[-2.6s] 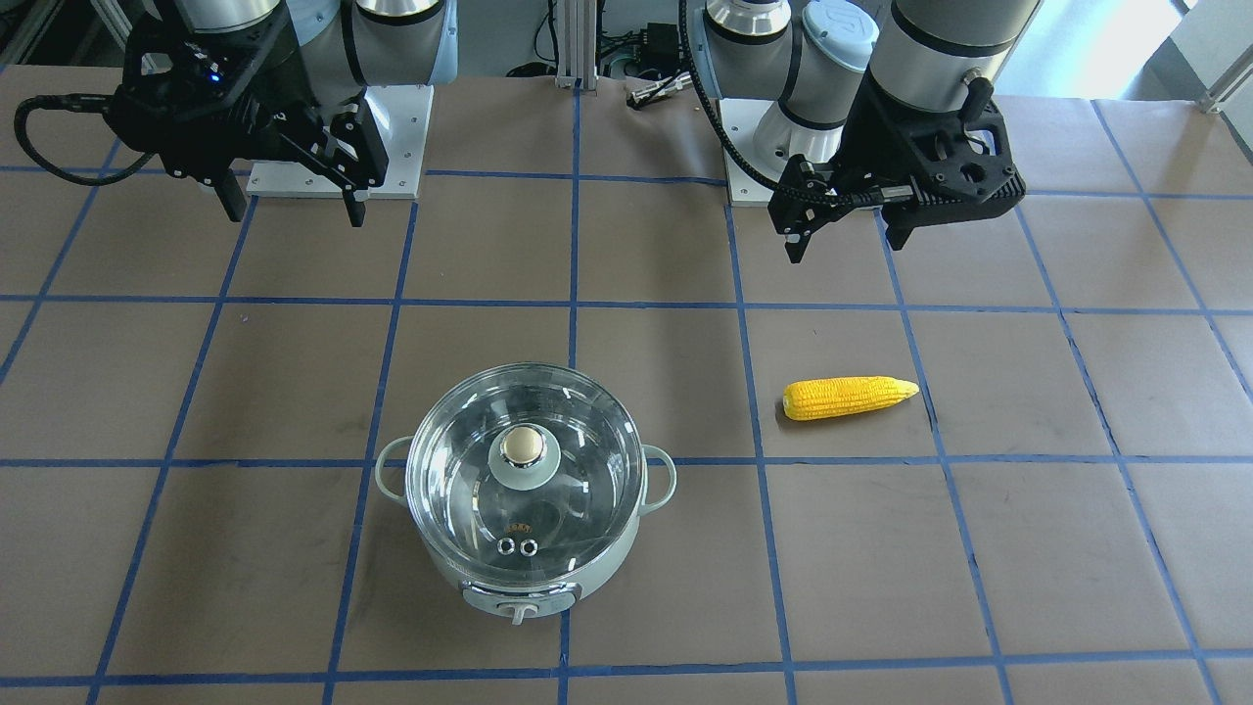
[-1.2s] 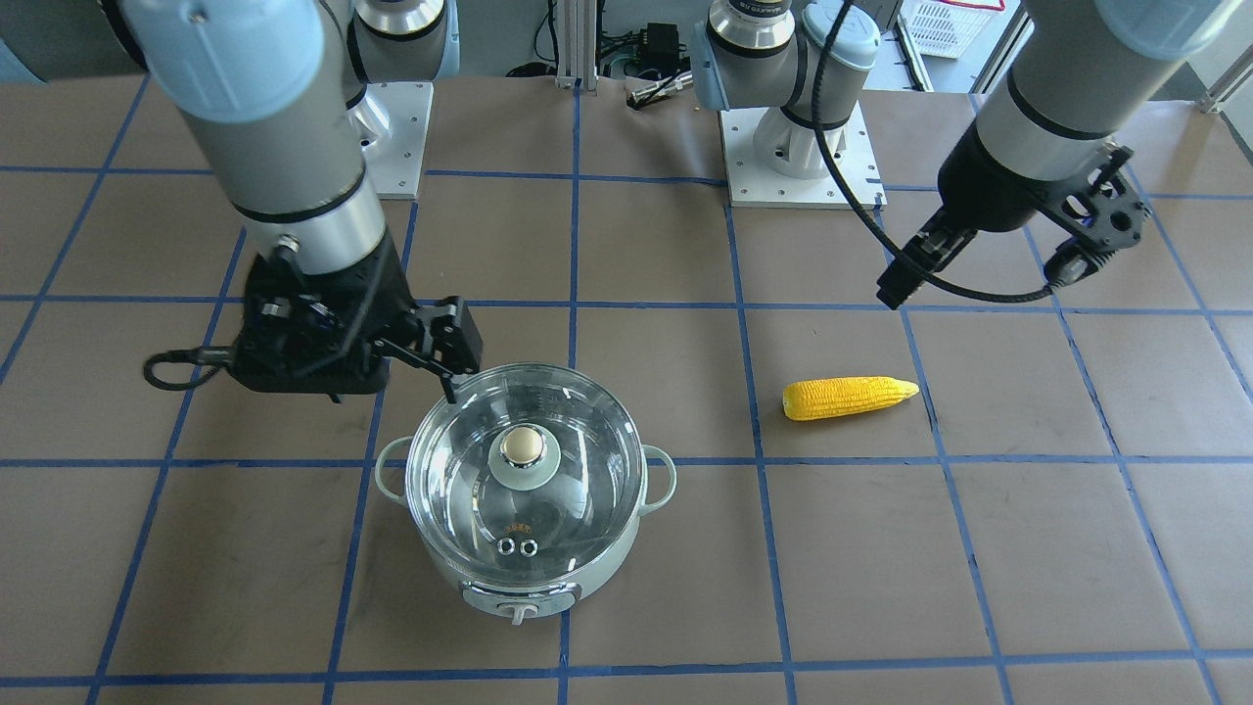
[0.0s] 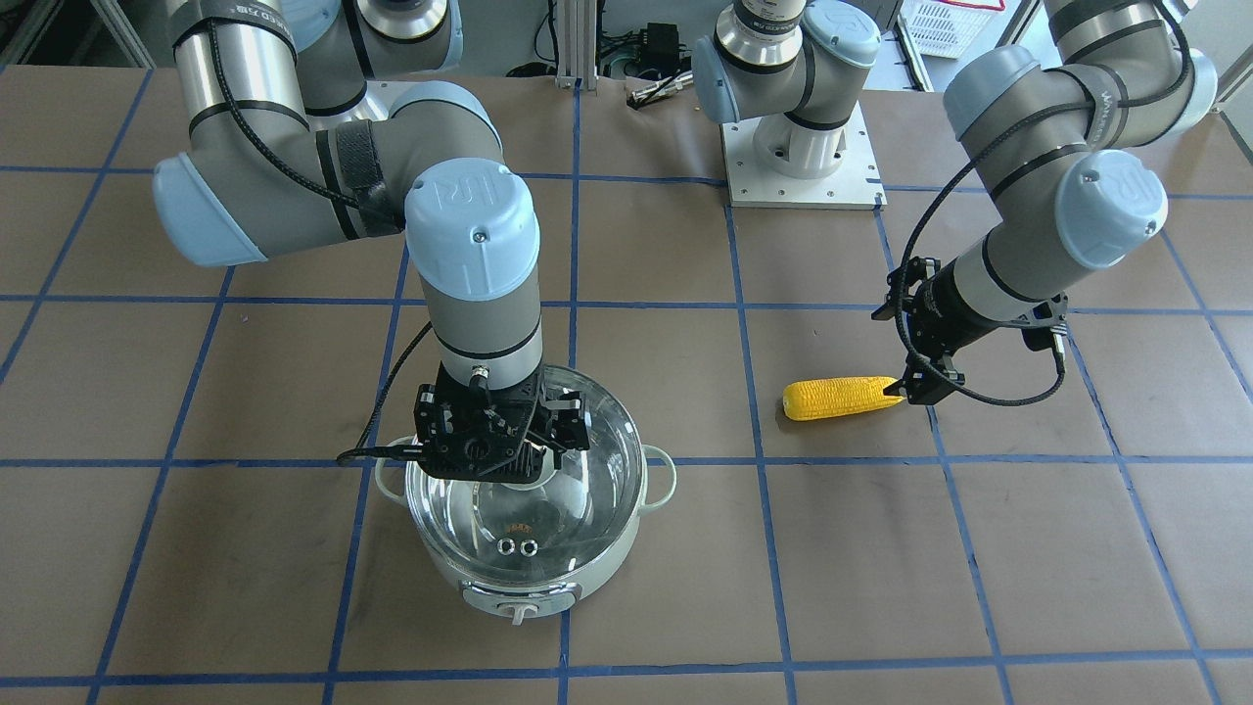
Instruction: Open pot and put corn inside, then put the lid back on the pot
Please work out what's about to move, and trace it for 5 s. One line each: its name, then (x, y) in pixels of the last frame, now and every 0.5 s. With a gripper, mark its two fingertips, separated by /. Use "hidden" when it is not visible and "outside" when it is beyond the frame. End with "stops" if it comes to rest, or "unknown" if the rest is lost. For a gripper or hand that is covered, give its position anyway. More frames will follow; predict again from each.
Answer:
glass pot lid: (525, 466) (525, 466) (525, 466) (522, 465) (519, 461) (499, 446) (427, 385) (350, 319) (274, 253) (265, 247) (263, 247)
yellow corn cob: (848, 398) (848, 398) (848, 398) (848, 398) (848, 398) (848, 398) (842, 403) (834, 410) (827, 416) (738, 430) (641, 444)
robot's left gripper: (878, 322)/(891, 390) (856, 356)/(872, 421) (847, 367)/(860, 430) (852, 364)/(866, 428) (853, 358)/(867, 421) (849, 359)/(863, 416) (839, 377)/(846, 405) (842, 387)/(847, 408) (829, 409)/(832, 433) (788, 410)/(789, 438) (658, 434)/(654, 461)
robot's right gripper: (555, 465)/(466, 459) (554, 466)/(471, 461) (551, 469)/(477, 465) (540, 473)/(492, 470) (542, 471)/(495, 469) (527, 445)/(476, 444) (374, 332)/(318, 333) (288, 245)/(232, 244) (282, 238)/(226, 236) stops

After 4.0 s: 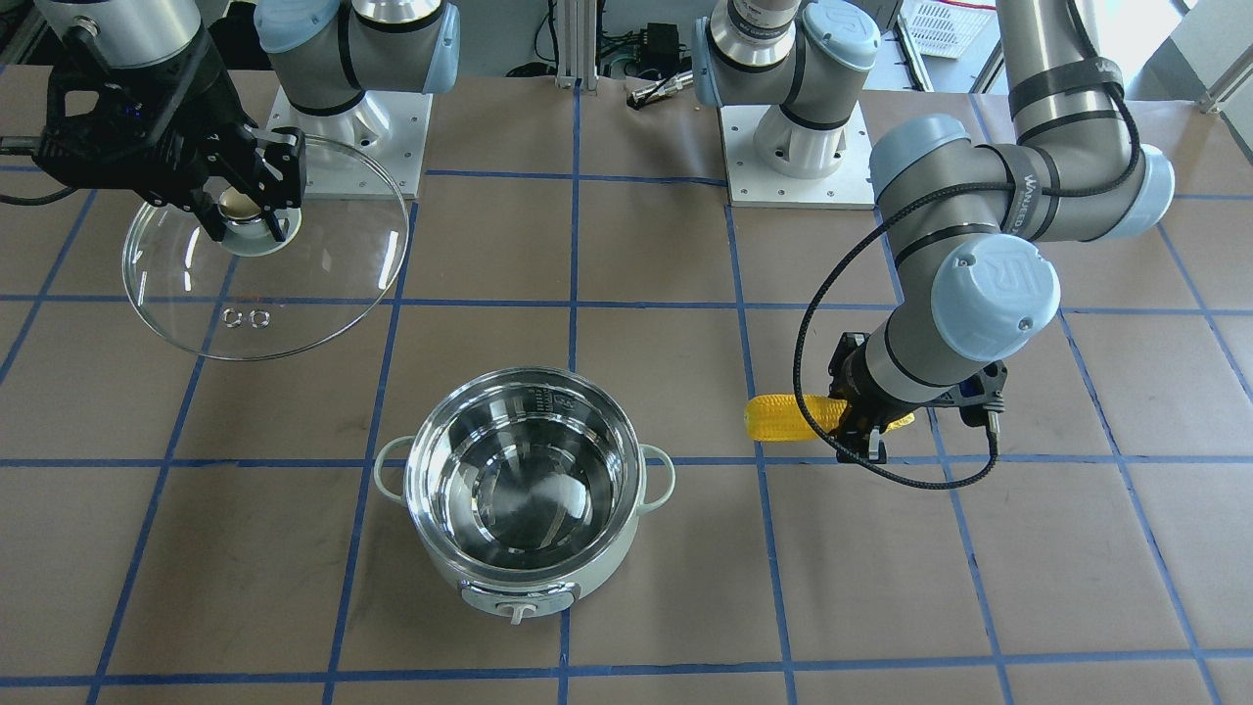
glass pot lid: (266, 247) (265, 247) (263, 247) (263, 247) (264, 247) (264, 247) (264, 247) (319, 292) (408, 365) (496, 439) (515, 451)
yellow corn cob: (826, 417) (729, 431) (631, 446) (589, 459) (562, 473) (542, 487) (535, 502) stops
robot's left gripper: (829, 411)/(832, 435) (777, 410)/(778, 437) (646, 439)/(642, 466) (578, 474)/(576, 501) (557, 478)/(557, 504) (556, 479)/(557, 505) (547, 446)/(547, 519) (571, 387)/(557, 467) (815, 308)/(787, 380) (973, 305)/(895, 341) (1045, 292)/(937, 309)
robot's right gripper: (282, 237)/(226, 236) (281, 237)/(225, 237) (280, 237)/(224, 237) (280, 237)/(224, 237) (280, 237)/(224, 237) (281, 237)/(225, 237) (282, 236)/(225, 236) (281, 239)/(224, 240) (319, 296)/(262, 296) (516, 425)/(465, 426) (549, 464)/(500, 465)

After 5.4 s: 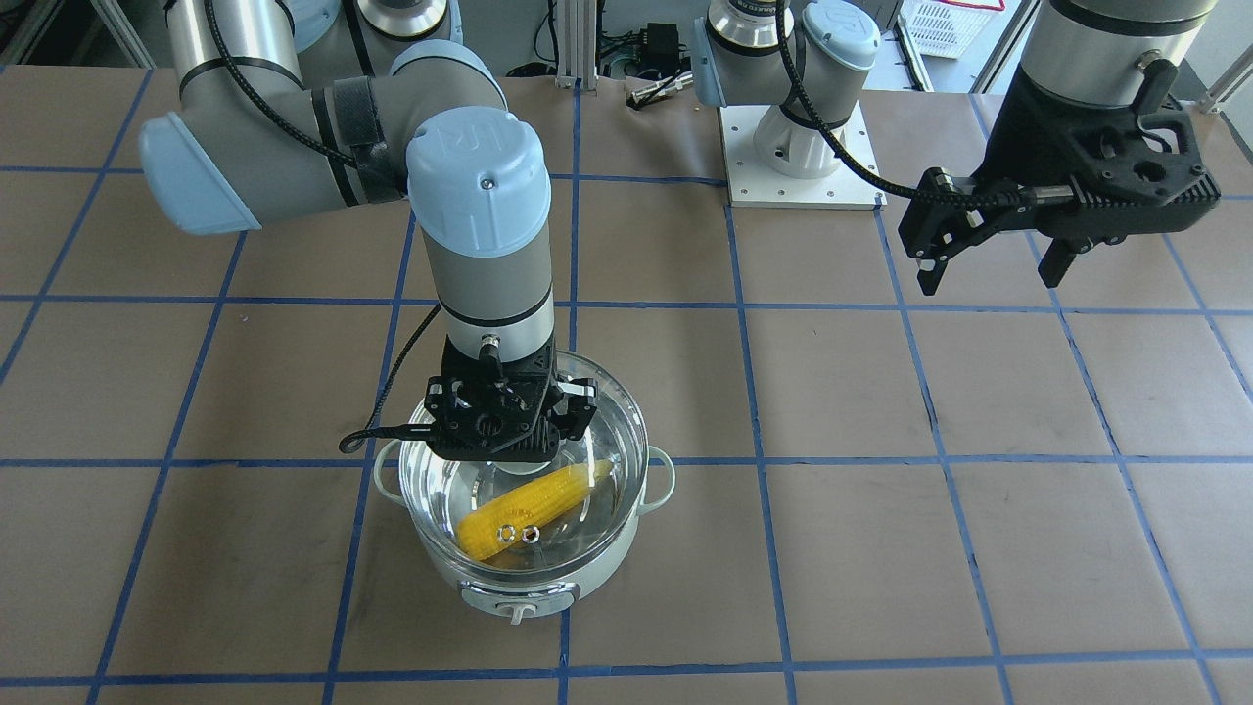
robot's left gripper: (1041, 281)/(930, 290) (1045, 275)/(934, 282) (1048, 275)/(936, 282) (1048, 274)/(937, 283) (1052, 268)/(939, 276) stops
robot's right gripper: (546, 457)/(498, 456) (545, 468)/(497, 466) (542, 481)/(495, 479) (543, 482)/(496, 480) (544, 481)/(497, 479) (544, 478)/(497, 476) (543, 474)/(497, 472) (547, 471)/(501, 469) (547, 468)/(501, 466) (546, 468)/(500, 467) (556, 462)/(469, 464)

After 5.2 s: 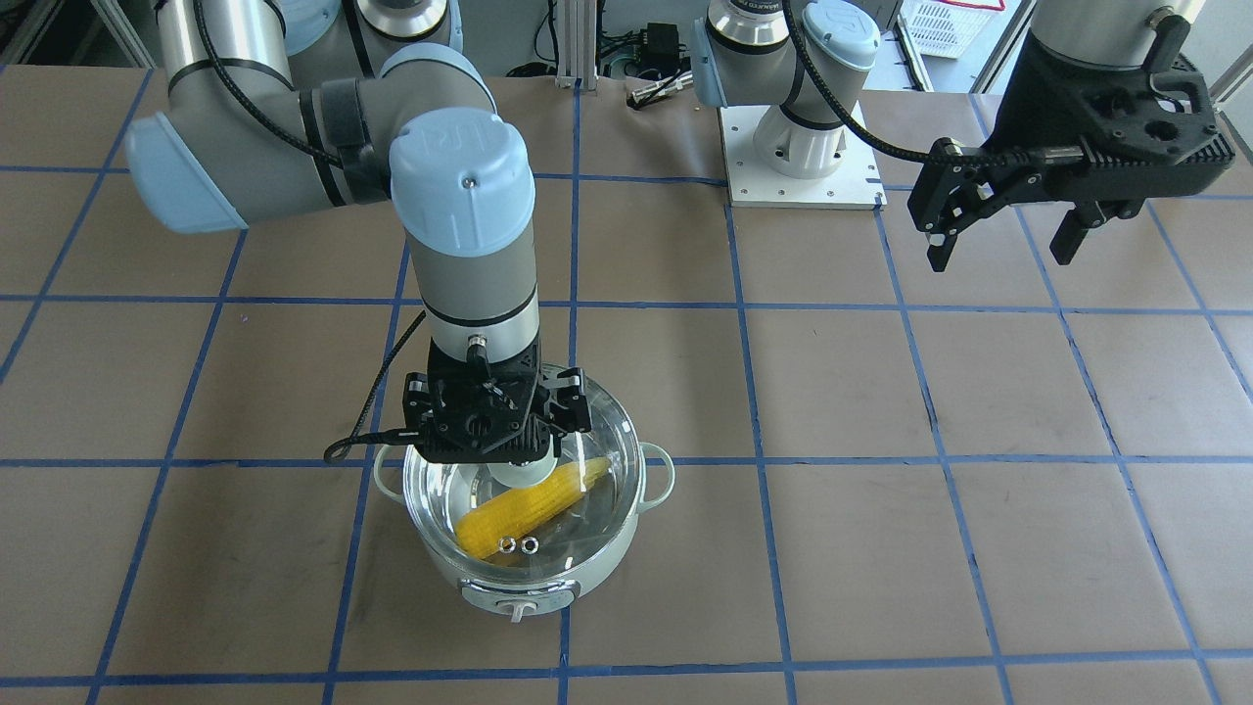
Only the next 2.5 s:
robot's right gripper: (554, 453)/(459, 455) (431, 377)/(323, 374) (322, 273)/(207, 268) (318, 259)/(204, 255) stops

